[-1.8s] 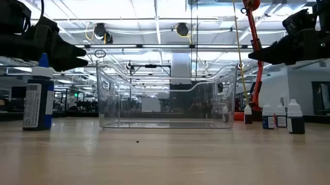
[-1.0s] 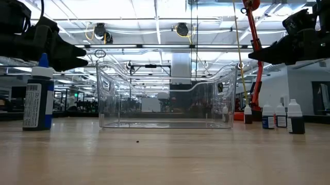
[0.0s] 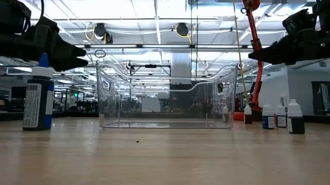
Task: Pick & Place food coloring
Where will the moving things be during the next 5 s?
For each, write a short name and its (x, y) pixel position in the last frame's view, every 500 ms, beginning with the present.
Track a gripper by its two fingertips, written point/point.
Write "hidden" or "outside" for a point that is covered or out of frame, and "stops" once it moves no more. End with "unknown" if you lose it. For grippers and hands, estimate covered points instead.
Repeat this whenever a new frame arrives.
small dark green food coloring bottle: (225, 114) (225, 114) (225, 114) (225, 114) (225, 114) (225, 114) (225, 114) (225, 114) (225, 114) (230, 116) (238, 120)
robot's right gripper: (254, 61)/(252, 61) (254, 61)/(252, 61) (254, 61)/(252, 61) (254, 61)/(252, 61) (254, 61)/(252, 61) (253, 49)/(251, 51) (252, 39)/(251, 46) (239, 32)/(243, 37) (222, 75)/(229, 76) (230, 100)/(236, 98) (229, 105)/(235, 104)

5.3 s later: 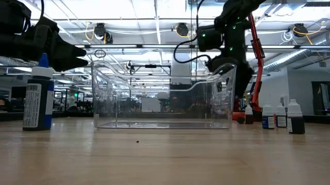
small red food coloring bottle: (249, 115) (249, 115) (249, 115) (249, 115) (249, 115) (249, 113) (222, 69) (180, 48) (140, 62) (162, 105) (168, 112)
robot's right gripper: (239, 92)/(245, 92) (249, 97)/(255, 97) (248, 110)/(255, 109) (247, 111)/(253, 109) (248, 111)/(253, 110) (250, 110)/(252, 110) (230, 69)/(231, 70) (167, 25)/(168, 26) (143, 61)/(143, 62) (170, 110)/(170, 109) (170, 102)/(171, 102)

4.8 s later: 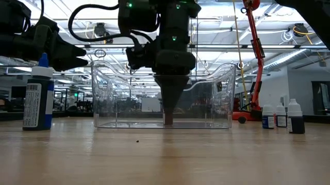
small dark green food coloring bottle: (242, 120) (242, 120) (242, 120) (242, 120) (242, 120) (242, 120) (241, 119) (237, 116) (233, 112) (222, 95) (198, 42)
robot's right gripper: (173, 112)/(172, 111) (187, 62)/(189, 66) (232, 57)/(242, 57) (234, 93)/(249, 95) (238, 107)/(252, 109) (236, 113)/(250, 116) (240, 121)/(253, 123) (243, 122)/(252, 123) (247, 122)/(251, 123) (217, 89)/(219, 90) (195, 35)/(196, 37)

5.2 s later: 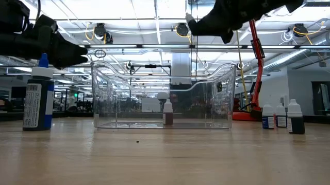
small dark green food coloring bottle: (192, 24) (184, 17) (184, 18) (184, 19) (189, 21) (191, 24) (191, 27) (191, 28) (191, 30) (156, 38) (132, 74)
robot's left gripper: (89, 59)/(89, 50) (90, 41)/(85, 21) (95, 60)/(90, 38) (128, 33)/(119, 6) (190, 22)/outside (196, 27)/(195, 9) (199, 30)/(198, 20) (199, 29)/(198, 22) (196, 31)/(196, 28) (156, 38)/(155, 36) (135, 79)/(134, 78)
robot's right gripper: (192, 25)/(192, 27) (184, 23)/(184, 25) (183, 22)/(183, 24) (183, 23)/(183, 25) (190, 26)/(189, 29) (193, 32)/(192, 34) (193, 33)/(193, 35) (194, 34)/(193, 36) (194, 35)/(194, 37) (197, 22)/(196, 27) outside/(200, 3)

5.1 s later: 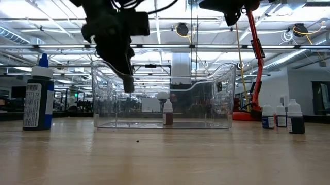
clear plastic bin: (163, 96) (163, 96) (126, 95) stops
small red food coloring bottle: (168, 112) (168, 112) (144, 112) stops
small dark green food coloring bottle: (127, 81) (142, 98) (133, 107) (133, 109) (133, 112) stops
robot's left gripper: (136, 85)/(135, 84) (143, 106)/(142, 105) (140, 110)/(139, 110) (141, 110)/(139, 109) (148, 75)/(147, 69) (111, 5)/outside (79, 22)/(69, 14) (77, 22)/(66, 13) stops
robot's right gripper: outside outside outside outside outside outside outside outside (246, 16)/(248, 23) (259, 81)/(266, 82) (268, 99)/(276, 98)

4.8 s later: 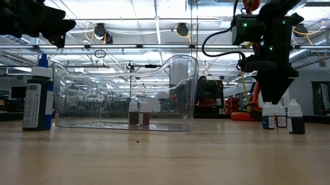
small orange food coloring bottle: (272, 115) (272, 115) (272, 115) (272, 115) (272, 115) (272, 115) (272, 115) (254, 102) hidden hidden (148, 59)
robot's right gripper: (268, 98)/(277, 98) (268, 105)/(275, 103) (267, 108)/(274, 106) (268, 109)/(275, 106) (269, 109)/(276, 107) (270, 113)/(277, 111) (271, 113)/(275, 111) (251, 100)/(253, 100) outside outside (160, 86)/(160, 86)

